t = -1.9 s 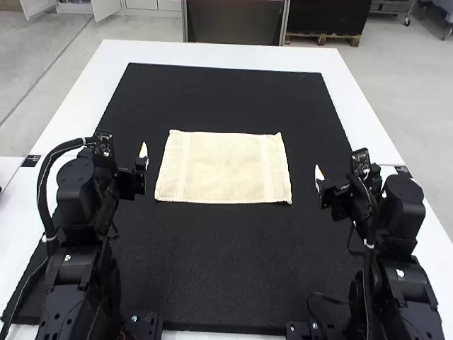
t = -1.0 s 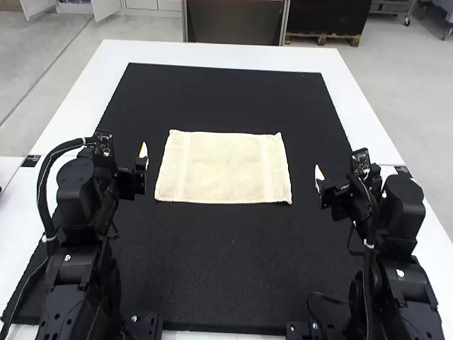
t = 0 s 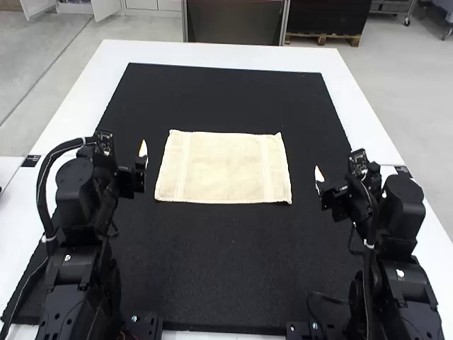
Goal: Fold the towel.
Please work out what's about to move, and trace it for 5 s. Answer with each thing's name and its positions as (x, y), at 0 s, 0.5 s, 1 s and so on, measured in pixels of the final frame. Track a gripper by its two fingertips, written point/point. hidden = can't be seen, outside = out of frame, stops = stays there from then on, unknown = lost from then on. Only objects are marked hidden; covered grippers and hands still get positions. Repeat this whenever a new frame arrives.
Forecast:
robot's left gripper: (105, 137)/(142, 141) (87, 93)/(131, 100) outside (105, 61)/(137, 59) (136, 112)/(164, 111) (147, 129)/(172, 129) (150, 135)/(174, 138) (154, 136)/(176, 140) (156, 135)/(177, 139) (165, 140)/(171, 141) (168, 139)/(168, 139)
robot's right gripper: (319, 171)/(351, 154) (335, 128)/(376, 114) (365, 32)/(403, 34) (337, 75)/(365, 82) (292, 107)/(317, 109) (281, 131)/(303, 130) (276, 137)/(297, 135) (271, 144)/(291, 142) (270, 141)/(290, 139) (279, 141)/(279, 141) (279, 141)/(279, 141)

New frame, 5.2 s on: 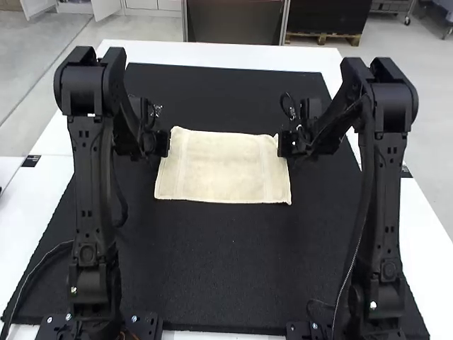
cream towel: (223, 167) (224, 161) (223, 162) (223, 167) (223, 171) (222, 178) (221, 183) (220, 187) stops
robot's left gripper: (169, 138)/(169, 138) (170, 125)/(170, 125) (162, 132)/(162, 132) (160, 136)/(160, 136) (158, 142)/(158, 142) (155, 159)/(155, 159) (151, 170)/(151, 170) (145, 177)/(156, 178) (124, 169)/(151, 169) (117, 162)/(144, 160) (114, 139)/(141, 134)
robot's right gripper: (278, 143)/(278, 143) (283, 130)/(284, 130) (286, 123)/(286, 123) (288, 130)/(288, 130) (292, 145)/(292, 145) (291, 167)/(291, 167) (290, 176)/(290, 176) (287, 183)/(296, 183) (282, 183)/(302, 183) (276, 178)/(296, 177) (276, 181)/(293, 181)

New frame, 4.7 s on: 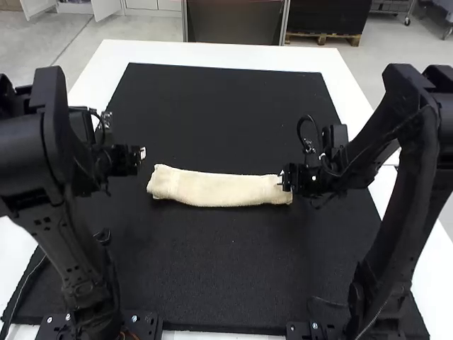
cream towel: (220, 188) (220, 188) (222, 188) (219, 184) (212, 182) (201, 182) (194, 182) (189, 182) (186, 183) stops
robot's left gripper: (116, 150)/(143, 147) (114, 137)/(141, 131) (108, 133)/(135, 127) (108, 137)/(136, 130) (110, 147)/(137, 140) (110, 147)/(138, 142) (110, 149)/(138, 144) (110, 149)/(138, 144) (110, 149)/(138, 144) (111, 156)/(140, 151) (111, 156)/(140, 151)
robot's right gripper: (276, 182)/(295, 182) (280, 182)/(291, 181) (283, 181)/(283, 181) (278, 160)/(278, 160) (246, 147)/(246, 147) (217, 145)/(217, 145) (196, 149)/(196, 149) (181, 153)/(181, 153) (172, 158)/(172, 158) (160, 156)/(171, 153) (177, 135)/(177, 135)

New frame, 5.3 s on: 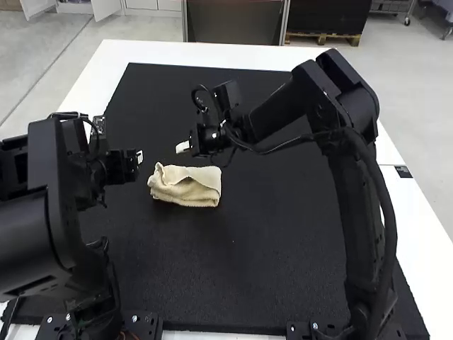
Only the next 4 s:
robot's left gripper: (111, 155)/(139, 150) (111, 154)/(139, 149) (110, 151)/(139, 146) (109, 146)/(137, 140) (97, 70)/(127, 62) outside outside outside (83, 83)/(129, 88)
robot's right gripper: (177, 148)/(177, 148) (173, 165)/(173, 165) (176, 185)/(176, 185) (180, 151)/(180, 151) (222, 24)/(222, 24) outside outside (410, 8)/(426, 3) (340, 113)/(379, 108)

